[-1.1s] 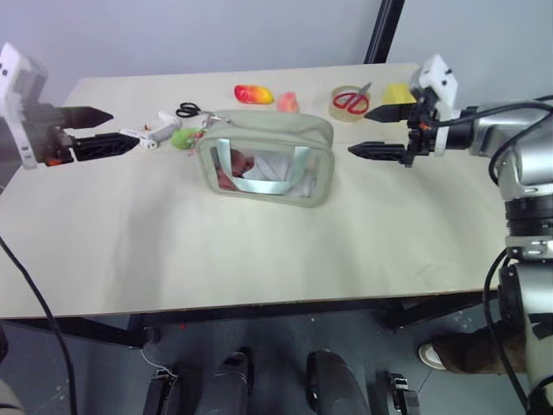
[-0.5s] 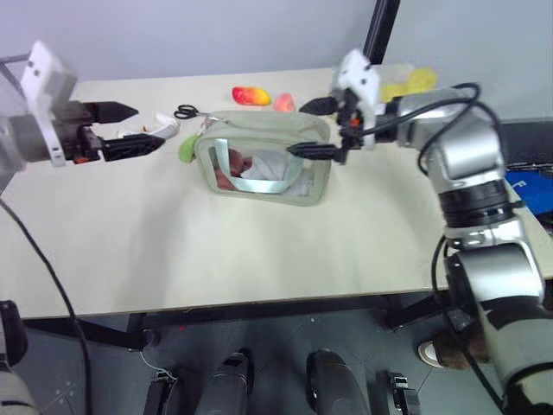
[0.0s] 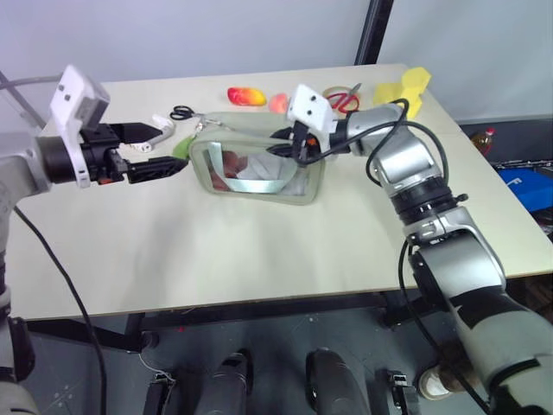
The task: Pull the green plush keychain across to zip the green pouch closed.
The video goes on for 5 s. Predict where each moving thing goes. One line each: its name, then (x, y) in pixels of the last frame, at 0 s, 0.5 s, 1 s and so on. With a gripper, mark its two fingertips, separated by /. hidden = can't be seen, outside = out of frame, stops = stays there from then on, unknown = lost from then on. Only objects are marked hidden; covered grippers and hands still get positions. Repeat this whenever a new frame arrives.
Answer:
green zip pouch: (257, 158) (239, 177) (227, 203) (228, 200) (230, 202) (229, 203) (226, 202) stops
green plush keychain: (184, 149) (153, 159) (139, 211) (141, 207) (143, 210) (133, 201) (136, 197) (174, 139) (199, 169) stops
left gripper: (163, 132)/(189, 162) (105, 118)/(139, 145) (119, 135)/(152, 162) (80, 182)/(111, 201) (113, 200)/(139, 220) (130, 203)/(155, 221) (141, 207)/(146, 211) (165, 149)/(171, 154) (194, 163)/(200, 185) (149, 168)/(166, 199) (155, 187)/(171, 204)
right gripper: (270, 136)/(265, 150) (255, 144)/(251, 155) (243, 194)/(244, 218) (282, 171)/(281, 196) (281, 193)/(277, 204) (280, 192)/(275, 203) (278, 190)/(274, 201) (274, 189)/(270, 200) (273, 188)/(269, 199) (272, 188)/(268, 198) (274, 183)/(271, 200)

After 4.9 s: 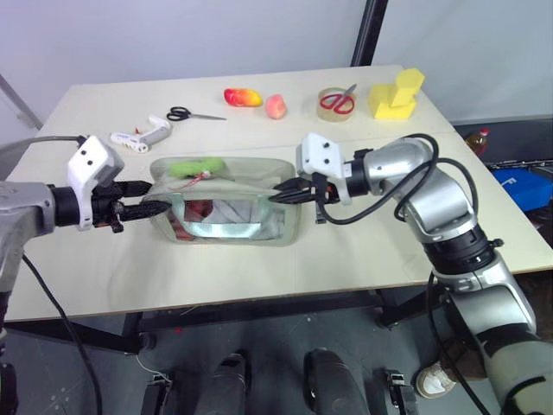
green zip pouch: (224, 201) (226, 201) (228, 200) (230, 199) (236, 195) (238, 197) (237, 198) (234, 189) (238, 199) (234, 199) (232, 196)
green plush keychain: (196, 168) (198, 165) (199, 165) (214, 157) (284, 138) (327, 170) (318, 188) (319, 146) (327, 188) (317, 210) (319, 201)
left gripper: (153, 185)/(172, 205) (162, 193)/(169, 200) (164, 192)/(170, 199) (165, 191)/(172, 198) (171, 191)/(179, 198) (174, 192)/(182, 200) (173, 193)/(181, 201) (168, 191)/(176, 198) (172, 189)/(180, 196) (164, 185)/(175, 196) (137, 169)/(161, 199)
right gripper: (272, 188)/(268, 199) (281, 165)/(282, 207) (225, 155)/(223, 194) (208, 147)/(204, 168) (282, 132)/(278, 141) (323, 167)/(320, 174) (309, 181)/(307, 189) (317, 136)/(310, 143) (324, 182)/(319, 189) (312, 191)/(308, 204) (342, 150)/(332, 181)

